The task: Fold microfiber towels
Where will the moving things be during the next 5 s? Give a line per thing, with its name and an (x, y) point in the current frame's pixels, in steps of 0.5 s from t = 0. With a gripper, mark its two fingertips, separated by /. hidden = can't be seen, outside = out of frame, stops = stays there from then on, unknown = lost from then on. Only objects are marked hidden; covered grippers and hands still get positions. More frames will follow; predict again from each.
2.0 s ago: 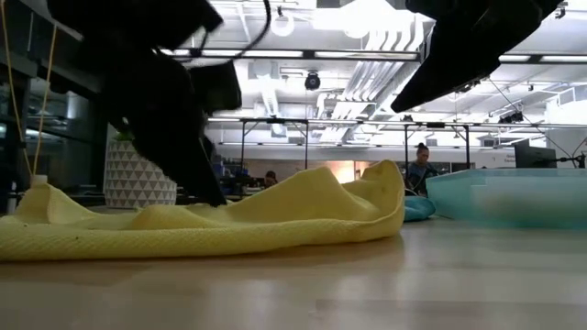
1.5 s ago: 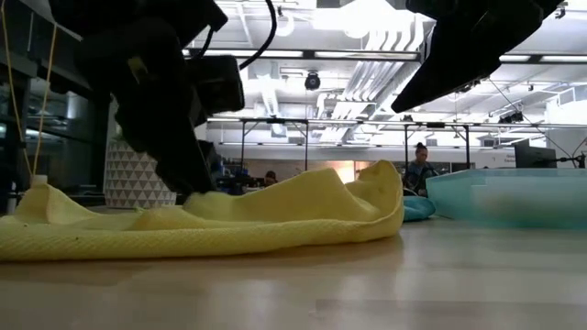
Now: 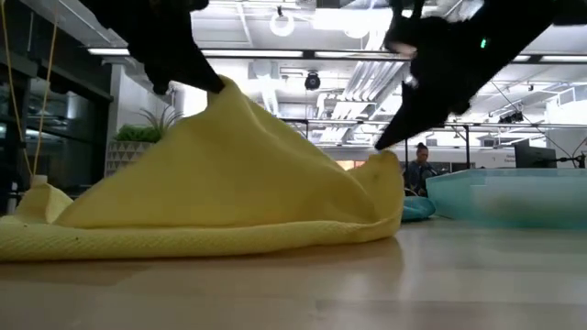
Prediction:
yellow microfiber towel: (220, 191) (220, 190) (218, 188) (218, 187) (219, 187) (220, 186) (220, 186) (218, 186) (244, 158) (272, 105) (277, 81)
robot's left gripper: (221, 69)/(221, 69) (219, 68)/(219, 68) (220, 67)/(220, 67) (220, 67)/(220, 67) (220, 66)/(220, 66) (224, 61)/(224, 61) (225, 60)/(225, 60) (225, 60)/(225, 60) (229, 16)/(230, 16) outside outside
robot's right gripper: (374, 148)/(375, 148) (383, 169)/(386, 166) (377, 180)/(382, 173) (368, 152)/(376, 146) (375, 148)/(383, 143) (378, 150)/(385, 148) (373, 164)/(380, 156) (374, 164)/(378, 161) (377, 61)/(377, 61) outside outside

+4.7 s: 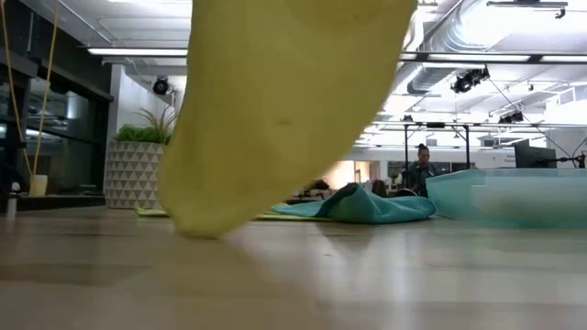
yellow microfiber towel: (280, 82) (275, 80) (270, 82) (265, 103) (260, 124) (252, 134) (213, 154) (169, 139) (258, 108) (348, 77) (311, 119)

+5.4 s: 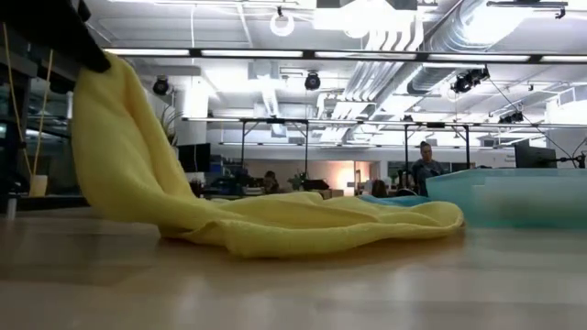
robot's left gripper: (107, 38)/(107, 38) (105, 41)/(105, 41) (126, 47)/(126, 47) stops
robot's right gripper: outside (447, 108)/(432, 103) (410, 192)/(391, 189) (381, 229)/(366, 220) (365, 224)/(352, 214) (359, 238)/(350, 228) (349, 200)/(345, 197) (362, 224)/(342, 207) (341, 224)/(325, 205) (346, 213)/(331, 198) (329, 200)/(328, 199)

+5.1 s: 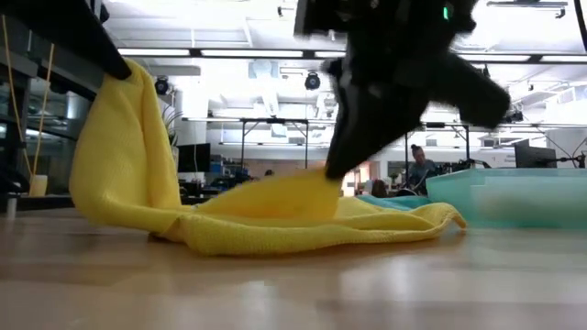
yellow microfiber towel: (219, 192) (264, 124) (254, 134) (248, 151) (262, 197) (261, 224) (257, 230) (257, 244) (255, 246) (249, 254) (242, 262)
robot's left gripper: (127, 45)/(127, 45) outside outside outside (162, 49)/(162, 49) (185, 99)/(185, 99) (179, 116)/(180, 116) (162, 94)/(162, 103) (41, 81)/outside outside outside
robot's right gripper: (332, 176)/(331, 176) outside outside outside (424, 106)/(424, 106) (398, 163)/(398, 163) (389, 166)/(391, 159) (395, 138)/(397, 120) (438, 99)/(440, 87) (463, 125)/(463, 116) (452, 108)/(442, 109)

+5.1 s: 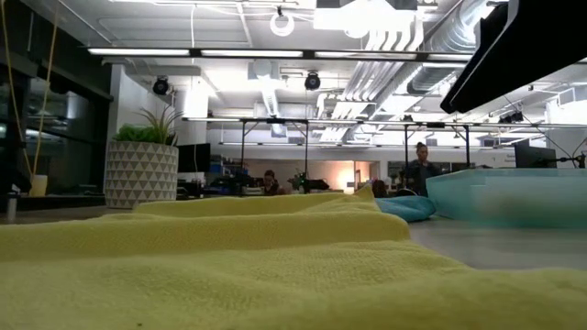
robot's left gripper: outside outside outside outside outside outside outside outside outside outside (159, 136)/(146, 121)
robot's right gripper: (452, 108)/(442, 109) (499, 95)/(461, 113) (493, 93)/(457, 111) (493, 93)/(457, 111) (484, 93)/(452, 109) (482, 93)/(451, 108) (481, 92)/(450, 108) (481, 92)/(450, 108) (480, 92)/(449, 108) (469, 92)/(444, 105) (461, 90)/(439, 102)

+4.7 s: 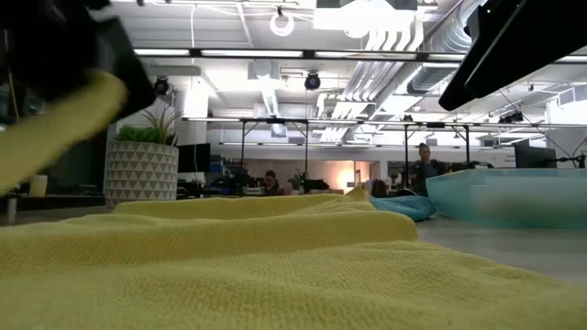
yellow microfiber towel: (233, 258) (238, 264) (240, 266) (240, 266) (240, 266) (240, 266) (239, 261) (244, 247) (256, 240) (261, 237) (284, 189)
robot's left gripper: (95, 43)/outside (167, 128)/(154, 118) (173, 157)/(143, 160) (168, 169)/(133, 168) (181, 177)/(149, 179) (172, 182)/(158, 183) (174, 144)/(174, 144) (183, 104)/(183, 104) (195, 104)/(195, 104) (202, 95)/(202, 95) outside
robot's right gripper: (470, 92)/(444, 105) (454, 90)/(435, 100) (446, 88)/(431, 97) stops

